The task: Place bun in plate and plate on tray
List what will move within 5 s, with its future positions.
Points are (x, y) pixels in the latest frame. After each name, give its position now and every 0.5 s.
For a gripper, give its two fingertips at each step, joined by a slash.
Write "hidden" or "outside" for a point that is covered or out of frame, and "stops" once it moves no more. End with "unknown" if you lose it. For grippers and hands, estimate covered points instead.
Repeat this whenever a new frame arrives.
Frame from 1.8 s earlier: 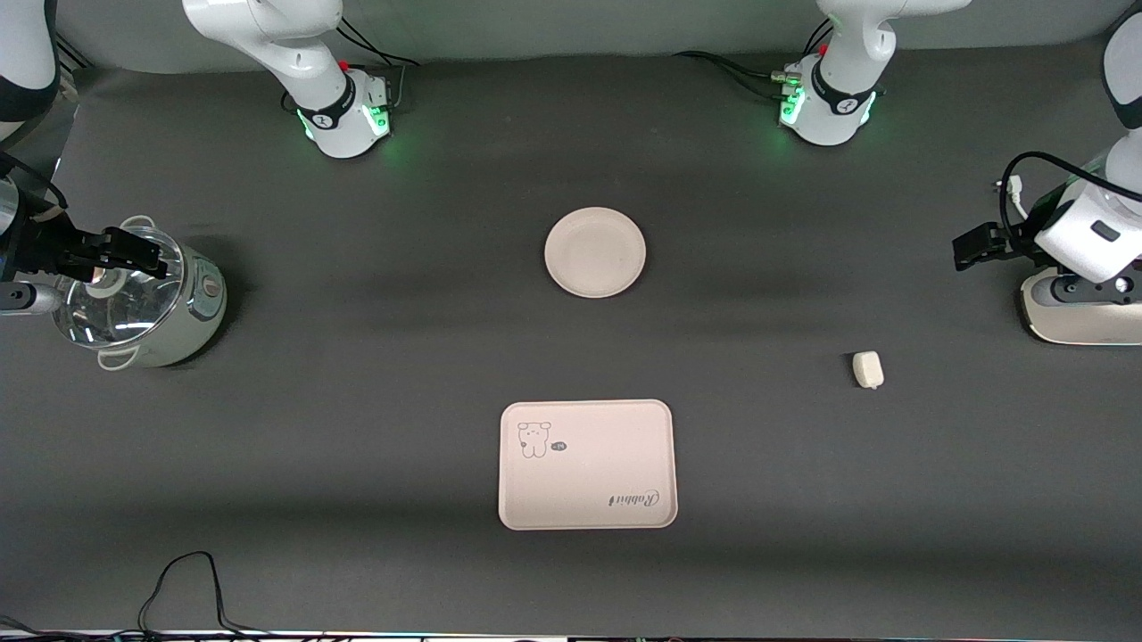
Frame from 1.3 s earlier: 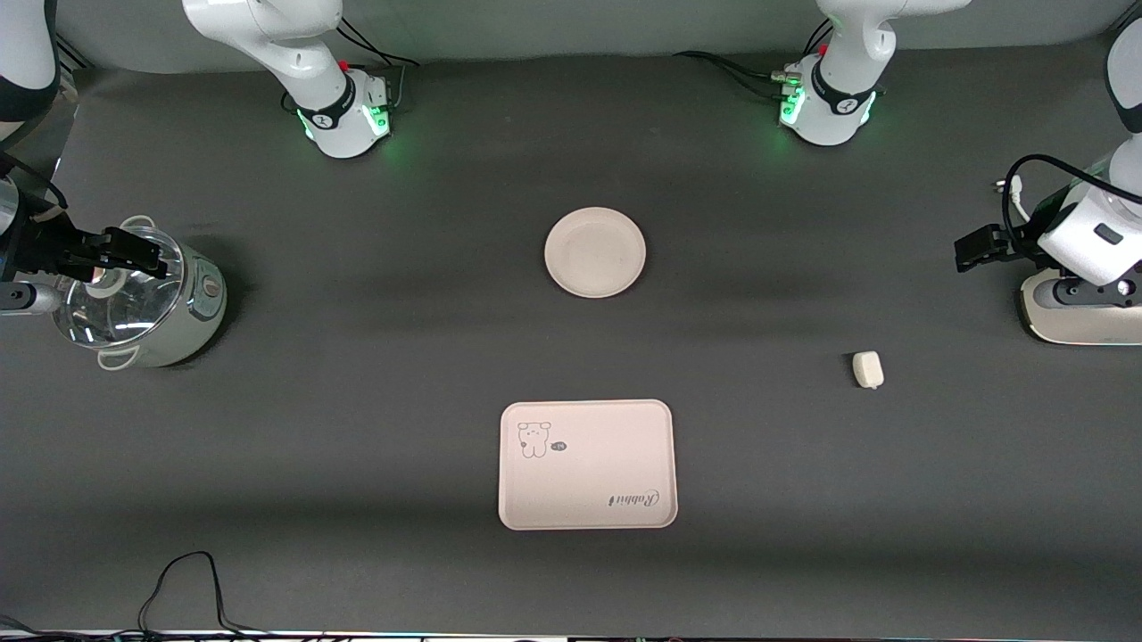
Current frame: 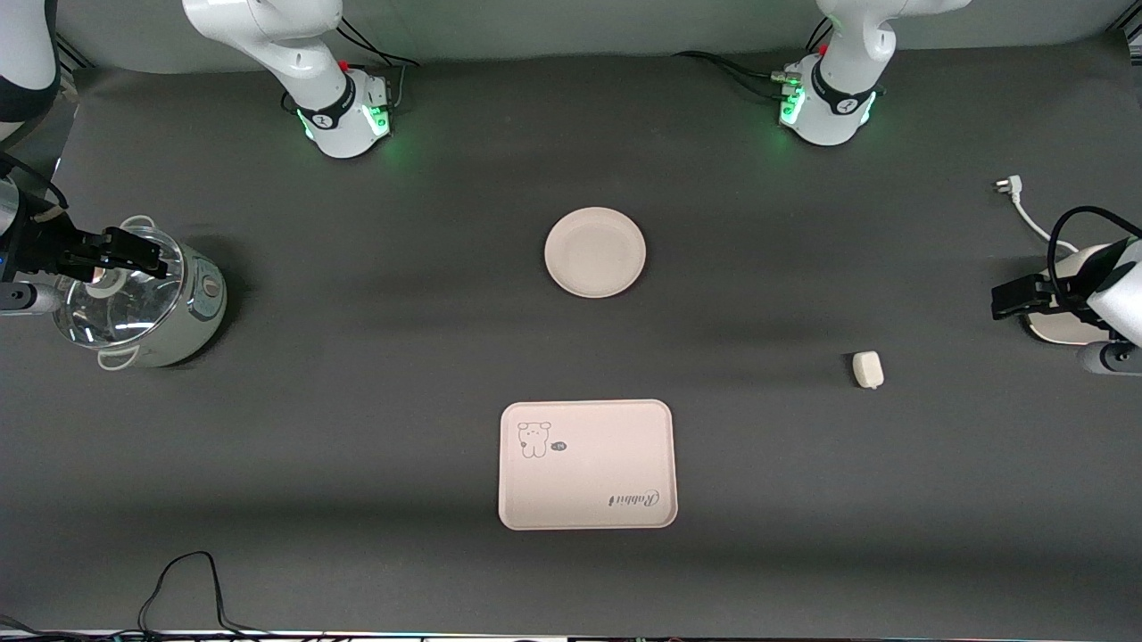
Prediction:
small white bun: (867, 369) (867, 369) (867, 369) (867, 369) (867, 369) (867, 369) (883, 364) (910, 354) (937, 345) (910, 296) hidden
robot's left gripper: (999, 312)/(1079, 314) (1001, 324)/(1077, 325) (938, 388)/(999, 389) (882, 385)/(935, 382) (856, 374)/(906, 371) (850, 370)/(893, 367) (857, 370)/(880, 368) (869, 380)/(893, 377) (921, 350)/(950, 347) (904, 296)/(936, 293) (699, 283)/(721, 278)

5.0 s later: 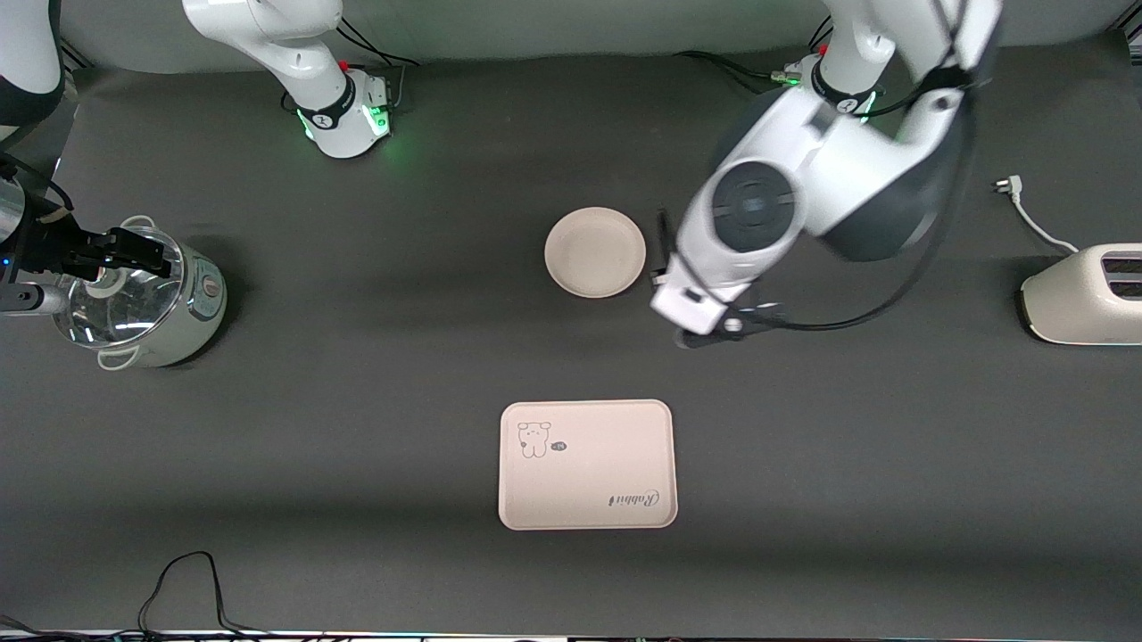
robot's left gripper: (686, 284)/(708, 278) (594, 272)/(613, 266) (579, 259)/(596, 253) (581, 263)/(611, 252) (613, 272)/(661, 252) (756, 290)/(817, 272) (928, 290)/(999, 278) (966, 284)/(1042, 278) (980, 268)/(1053, 262) stops
robot's right gripper: (100, 274)/(166, 271) (100, 274)/(166, 271) (100, 274)/(166, 271) (102, 274)/(168, 271) (136, 267)/(201, 261) (272, 229)/(334, 229) (449, 164)/(511, 160) (488, 147)/(546, 139) (501, 198)/(550, 192) (514, 236)/(557, 230) (520, 250)/(560, 245)

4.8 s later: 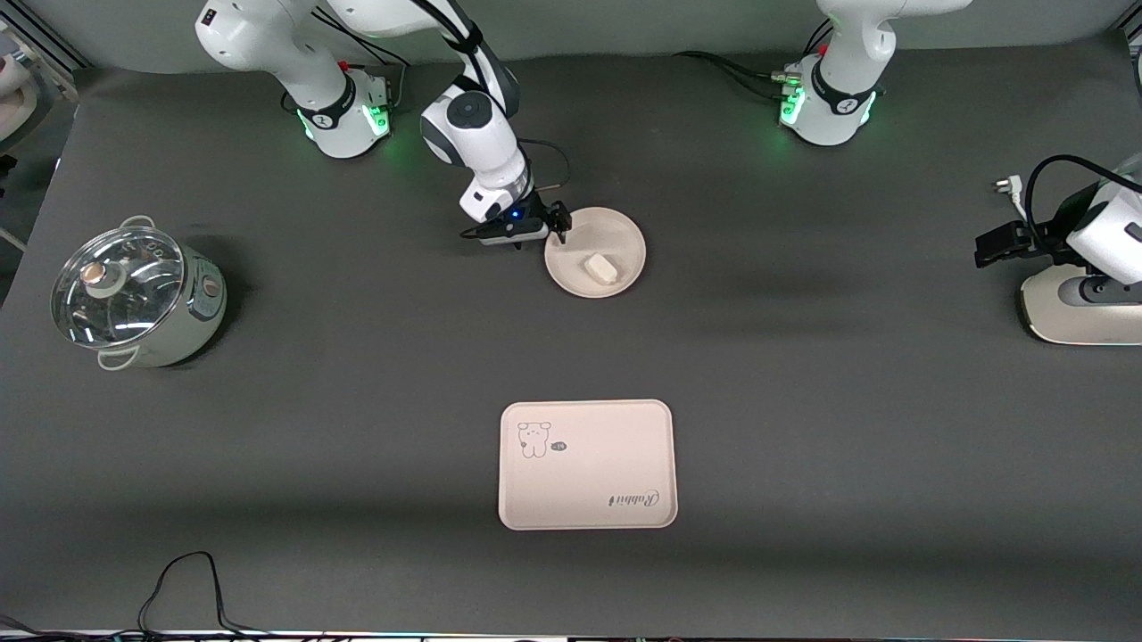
small white bun: (600, 268) (600, 268) (598, 274) (595, 286) (598, 319) (602, 357) (605, 396) (604, 436) (603, 475) stops
round white plate: (594, 251) (594, 251) (591, 256) (586, 264) (588, 293) (591, 328) (594, 366) (597, 408) (601, 450) stops
robot's left gripper: (981, 261)/(1053, 258) (966, 260)/(1039, 261) (967, 261)/(1042, 261) (967, 260)/(1041, 261) (967, 260)/(1042, 261) (967, 261)/(1041, 261) (967, 261)/(1041, 261) (959, 256)/(1033, 256) (955, 253)/(1028, 251) (962, 255)/(1037, 252) (970, 258)/(1046, 256)
robot's right gripper: (520, 246)/(561, 241) (528, 255)/(562, 251) (544, 258)/(549, 258) (538, 265)/(540, 265) (528, 257)/(530, 257) (537, 286)/(539, 285) (533, 392)/(535, 392) (544, 444)/(546, 445) (544, 449)/(547, 449) (532, 447)/(560, 453) (497, 416)/(545, 426)

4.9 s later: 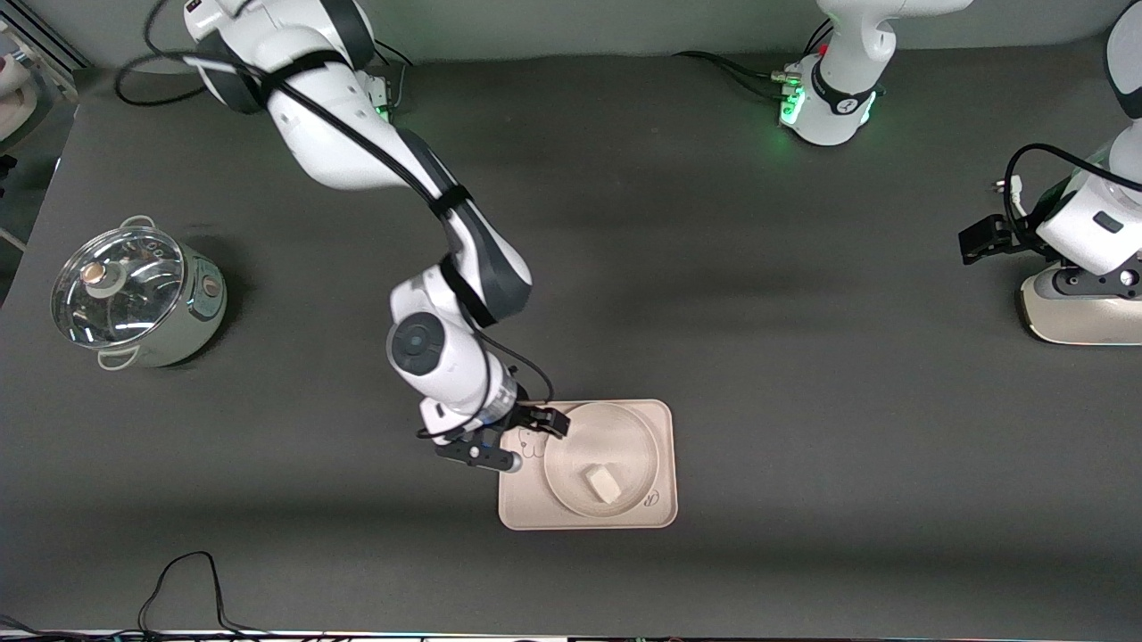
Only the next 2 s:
robot's right gripper: (511, 425)/(558, 434) (356, 342)/(413, 353) (166, 283)/(231, 276) (103, 280)/(169, 273) (94, 275)/(160, 269)

